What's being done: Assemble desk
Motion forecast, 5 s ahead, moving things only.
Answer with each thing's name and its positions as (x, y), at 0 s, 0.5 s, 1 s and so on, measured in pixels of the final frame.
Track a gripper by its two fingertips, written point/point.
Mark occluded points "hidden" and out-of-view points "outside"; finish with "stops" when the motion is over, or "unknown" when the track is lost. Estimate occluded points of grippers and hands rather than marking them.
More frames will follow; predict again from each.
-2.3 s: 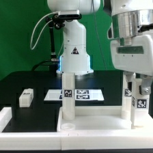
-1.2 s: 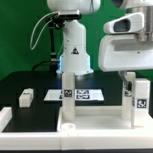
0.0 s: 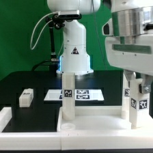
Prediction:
gripper: (135, 89)/(142, 92) (132, 89)/(144, 93) (127, 92)/outside (129, 91)/outside (134, 91)/(148, 90) (133, 91)/(145, 93) (137, 90)/(142, 94) (135, 91)/outside (129, 93)/outside (128, 94)/outside (134, 94)/(147, 95)

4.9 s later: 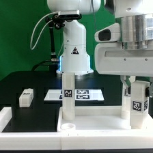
white desk top: (101, 122) (101, 122) (101, 122) (101, 122) (101, 122) (101, 122) (101, 122) (101, 122) (98, 120) (96, 120) (96, 120)
white desk leg: (140, 106) (139, 107) (140, 107) (140, 107) (140, 107) (139, 106) (137, 106) (139, 106) (135, 107) (131, 106) (131, 106)
gripper: (134, 94)/(147, 95) (137, 93)/(142, 97) (137, 93)/(144, 99) (130, 94)/outside (124, 101)/outside (132, 100)/(146, 100) (130, 99)/(141, 100) (134, 98)/(139, 101) (133, 98)/(132, 101) (132, 96)/(127, 102) (119, 80)/(115, 83)

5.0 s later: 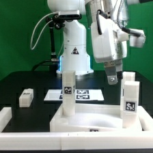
gripper: (119, 80)/(115, 83) (119, 82)/(115, 86) (84, 67)/(86, 66) (78, 68)/(89, 65) (34, 74)/(54, 72) (25, 84)/(47, 82) (10, 89)/(32, 87) (10, 91)/(32, 88) (10, 94)/(32, 91) (11, 95)/(32, 93) (14, 99)/(33, 97)

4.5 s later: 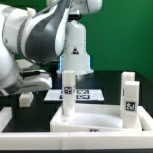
white desk leg: (27, 98) (27, 98) (27, 92) (27, 82) (26, 76) (33, 64) (30, 63) (34, 69) (45, 77) (54, 83) (56, 87)
gripper: (11, 95)/(32, 93) (14, 99)/(33, 97) (19, 98)/(28, 97) (19, 96)/(28, 94) (18, 75)/(28, 73) (24, 60)/(35, 58) (18, 52)/(30, 51) (30, 55)/(43, 54) (41, 62)/(54, 62) (48, 64)/(61, 64) (49, 68)/(62, 68)

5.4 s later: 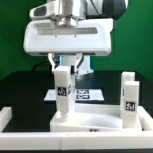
white desk top: (96, 120) (96, 120) (96, 120) (95, 120) (90, 121) (88, 121) stops
white desk leg: (131, 106) (131, 106) (131, 106) (130, 105) (125, 106) (124, 106) stops
white desk leg: (128, 94) (127, 94) (126, 94) (125, 94) (120, 94) (117, 94) stops
white desk leg: (69, 92) (68, 92) (67, 92) (66, 93) (61, 94) (58, 94) stops
white desk leg: (63, 92) (63, 95) (62, 97) (61, 99) (56, 97) (52, 99) (51, 100) stops
gripper: (58, 73)/(70, 73) (56, 76)/(68, 77) (57, 81)/(69, 82) (57, 81)/(70, 82) (56, 80)/(68, 82) (47, 78)/(64, 80) (42, 79)/(69, 81) (42, 79)/(69, 81) (34, 74)/(61, 75) (40, 70)/(67, 67) (41, 83)/(69, 81)

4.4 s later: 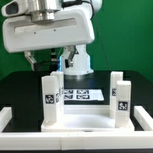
white desk top: (87, 121) (87, 121) (87, 121) (90, 121) (94, 121) (99, 122) (99, 122) (99, 122) (101, 122) stops
white desk leg: (123, 105) (123, 105) (123, 105) (126, 105) (131, 104) (137, 105) (138, 106) (138, 106) (140, 106) stops
white desk leg: (116, 94) (116, 94) (116, 94) (117, 94) (118, 93) (124, 94) (126, 94) (126, 94) (127, 94) stops
white desk leg: (57, 94) (57, 94) (57, 94) (58, 94) (61, 95) (66, 95) (67, 95) (67, 95) (68, 95) stops
white desk leg: (51, 100) (51, 100) (52, 100) (55, 100) (62, 102) (66, 103) (66, 104) (66, 104) (67, 104) stops
gripper: (38, 70)/(65, 68) (42, 82)/(70, 80) (41, 84)/(68, 83) (49, 84)/(60, 83) (58, 85)/(64, 86) (65, 86)/(63, 88) (64, 87)/(76, 91) (59, 89)/(81, 90) (63, 91)/(79, 91) (67, 91)/(76, 92) (72, 92)/(75, 94)

